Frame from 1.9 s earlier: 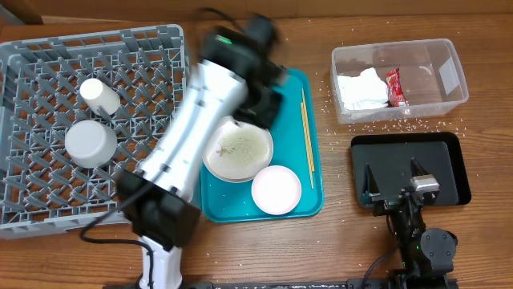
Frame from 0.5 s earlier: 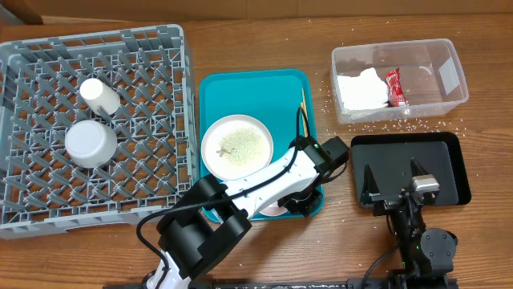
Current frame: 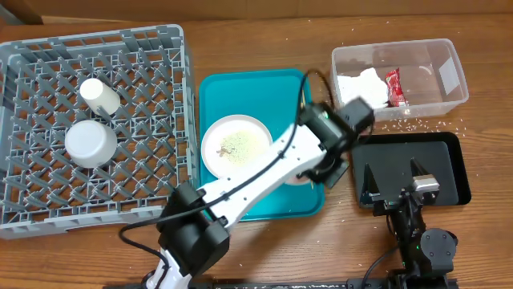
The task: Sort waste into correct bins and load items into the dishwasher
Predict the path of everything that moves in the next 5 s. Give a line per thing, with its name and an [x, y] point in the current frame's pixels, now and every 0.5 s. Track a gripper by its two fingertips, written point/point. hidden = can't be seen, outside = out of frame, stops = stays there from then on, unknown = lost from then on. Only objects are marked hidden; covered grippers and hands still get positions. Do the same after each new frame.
small pink bowl: [300, 161] [215, 45] [177, 38] [140, 32] [124, 32] [142, 41] [139, 41] [137, 40] stops
robot's left gripper: [317, 173]/[318, 174] [228, 39]/[228, 39] [125, 19]/[125, 19] [89, 27]/[89, 27] [146, 43]/[146, 43] [142, 46]/[142, 47] [127, 51]/[128, 51] [102, 46]/[102, 46] [152, 14]/[156, 27] outside/[156, 27] outside

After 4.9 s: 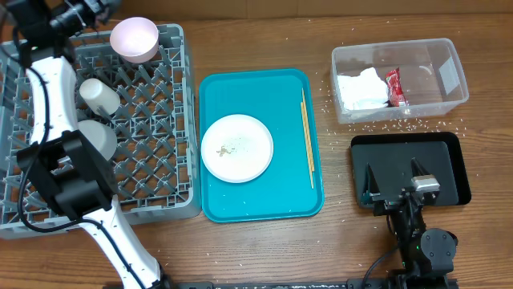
small pink bowl: [135, 40] [135, 40] [135, 40] [135, 40] [135, 40] [138, 41] [146, 41] [159, 40] [163, 42] [154, 50] [158, 53]
robot's left gripper: outside outside [154, 16]/[193, 24] [146, 28]/[180, 39] [142, 46]/[170, 54] [152, 50]/[163, 52] [171, 39]/[172, 39] [180, 28]/[180, 28] [159, 35]/[159, 35] [143, 41]/[143, 41] [146, 42]/[146, 42]

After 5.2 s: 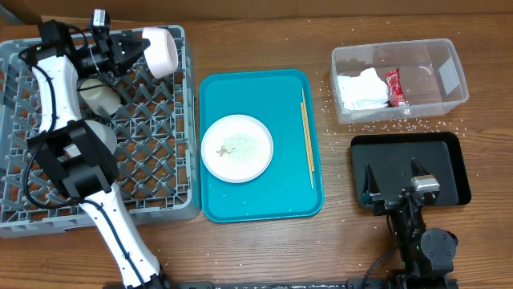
small pink bowl: [160, 52] [163, 54] [158, 57] [145, 61] [132, 63] [133, 66] [138, 71] stops
white cup: [99, 96] [99, 96] [96, 96] [91, 97] [86, 97] stops
teal tray: [259, 145] [259, 145] [261, 146] [266, 146] [270, 146] stops
white plate with rice: [237, 149] [237, 149] [240, 149] [244, 151] [248, 152] stops
wooden chopstick: [307, 145] [307, 145] [309, 144] [313, 142] stops
robot's left gripper: [149, 41]/[149, 41] [152, 42]/[152, 42] [152, 50]/[152, 50] [113, 50]/[116, 45] [80, 58]/[90, 49] [127, 29]/[127, 29] [128, 65]/[128, 65] [147, 62]/[166, 56] [183, 91]/[218, 83] [178, 100]/[203, 91] [183, 107]/[192, 104]

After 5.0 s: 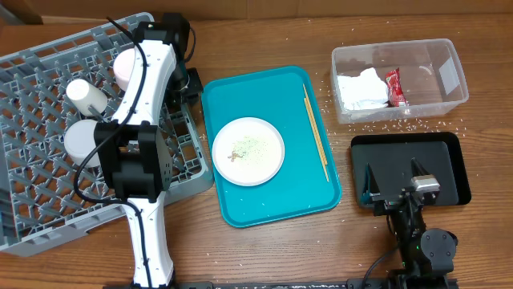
small pink bowl: [136, 69] [141, 74] [146, 79] [154, 73] [163, 65] [165, 57] [157, 57] [154, 62] [154, 67] [157, 69] [159, 71]
grey dish rack: [87, 131] [87, 131] [88, 132] [92, 118] [97, 102] [98, 95] [93, 99] [91, 102] stops
white cup: [86, 97] [89, 98] [92, 99] [100, 86] [107, 71] [109, 64] [102, 69] [101, 71] stops
white bowl: [90, 143] [87, 144] [85, 145] [86, 131] [89, 114] [93, 107] [91, 113] [87, 115] stops
robot's left gripper: [183, 107]/[192, 104] [185, 123]/[186, 123] [177, 131]/[184, 132] [179, 132]/[180, 133] [181, 124]/[182, 124] [186, 109]/[187, 109] [183, 108]/[184, 108] [179, 116]/[180, 116] [152, 112]/[190, 108] [151, 49]/[173, 45] [179, 53]/[192, 52]
robot's right gripper: [368, 164]/[411, 160] [368, 164]/[411, 160] [368, 164]/[411, 160] [368, 164]/[411, 160] [368, 164]/[411, 160] [368, 164]/[411, 160] [368, 164]/[411, 160] [368, 164]/[411, 160] [368, 164]/[411, 160] [365, 163]/[409, 156] [355, 180]/[399, 153]

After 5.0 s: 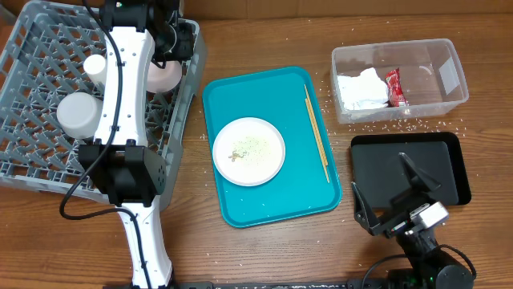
wooden chopstick: [317, 140] [317, 140] [317, 140] [317, 140] [317, 140] [317, 140] [296, 119] [276, 98] [256, 77] [190, 90] [181, 99]
robot's left gripper: [179, 53]/[192, 52] [141, 44]/[177, 28] stops
robot's right gripper: [355, 180]/[399, 153] [354, 124]/[396, 106] [308, 90]/[333, 90] [283, 133]/[307, 129] [291, 129]/[314, 125] [298, 128]/[319, 123] [300, 133]/[311, 130] [302, 124]/[302, 124] [254, 65]/[254, 65] [193, 78]/[193, 78] [179, 76]/[179, 76]

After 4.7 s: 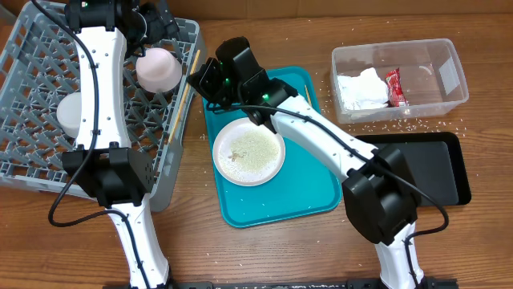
wooden chopstick: [184, 96] [179, 100] [176, 103] hidden hidden hidden hidden hidden hidden hidden hidden
wooden chopstick: [317, 126] [317, 126] [317, 126] [317, 126] [317, 126] [317, 126] [316, 126] [308, 122] [265, 81] [199, 64] hidden
robot's right gripper: [191, 79]/[191, 80] [173, 87]/[173, 87] [161, 80]/[183, 93] [221, 60]/[246, 76] [294, 102]/[312, 102] [305, 122]/[322, 120] [306, 130]/[320, 128] [312, 129]/[312, 129] [261, 79]/[262, 79] [193, 65]/[193, 65] [176, 84]/[176, 84]

